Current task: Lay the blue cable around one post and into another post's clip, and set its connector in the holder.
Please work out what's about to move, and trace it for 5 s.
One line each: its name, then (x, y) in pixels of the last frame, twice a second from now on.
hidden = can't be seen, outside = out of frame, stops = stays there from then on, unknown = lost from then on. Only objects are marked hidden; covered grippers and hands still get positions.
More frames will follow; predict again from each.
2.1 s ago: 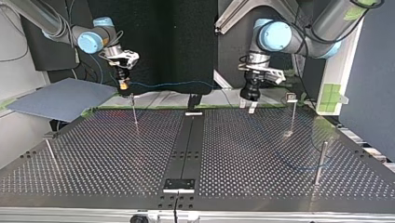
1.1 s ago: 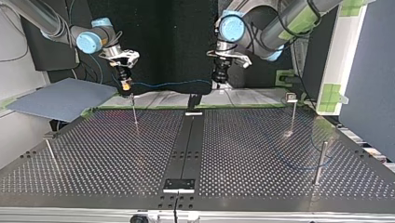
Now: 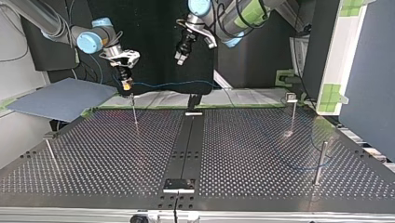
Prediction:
robot's left gripper: (179, 61) (170, 55) (176, 66) (171, 71) (164, 70) (165, 74) (162, 72) (161, 83) stops
robot's right gripper: (128, 84) (129, 84) (130, 84) (131, 84) (132, 84) (134, 84) (137, 83) stops

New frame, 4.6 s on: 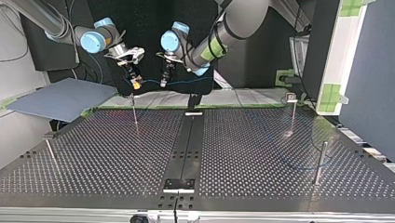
blue cable with connector: (252, 118) (251, 119) (249, 119) (247, 118) (244, 118) (242, 118) (240, 118) (240, 119) stops
robot's left gripper: (163, 85) (160, 84) (152, 82) (150, 81) (143, 80) (140, 83) (138, 85) (137, 88) (141, 89) (142, 91) (145, 93)
robot's right gripper: (138, 83) (137, 83) (131, 83) (126, 83) (121, 83) (118, 85) (113, 86) (113, 86) (113, 89) stops

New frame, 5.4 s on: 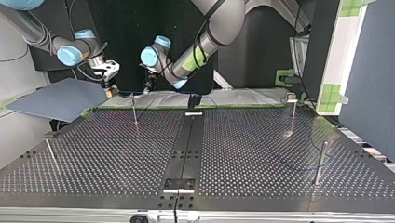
robot's left gripper: (146, 93) (145, 96) (145, 95) (145, 95) (145, 94) (144, 98) (145, 99) (142, 98) (143, 96) (136, 97) (143, 93)

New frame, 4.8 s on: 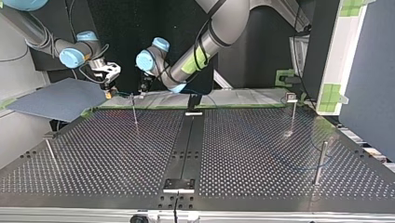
robot's left gripper: (141, 94) (144, 92) (144, 92) (145, 91) (142, 92) (144, 99) (150, 104) (156, 101) (165, 100) (177, 91) (188, 80)

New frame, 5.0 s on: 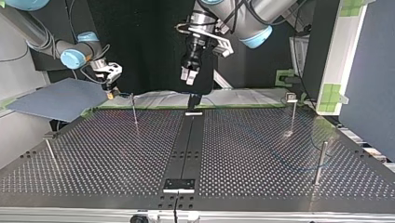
blue cable with connector: (238, 124) (238, 124) (238, 124) (237, 125) (237, 125) (234, 129) (230, 131) (227, 131) (224, 131) (220, 131) (219, 131)
robot's left gripper: (188, 80) (197, 68) (203, 58) (214, 48) (224, 36) (223, 37) (223, 39) (224, 39) (225, 40) (225, 41) (227, 42)
robot's right gripper: (113, 94) (113, 94) (114, 94) (113, 96) (111, 100) (107, 113) (101, 120) (87, 127) (76, 124) (66, 124) (57, 127)

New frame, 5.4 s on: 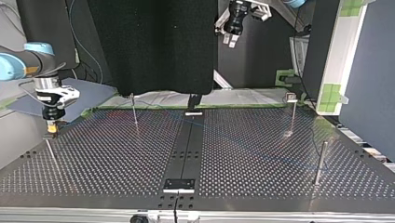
robot's right gripper: (56, 126) (48, 126) (48, 128) (46, 128) (48, 129) (49, 131) stops

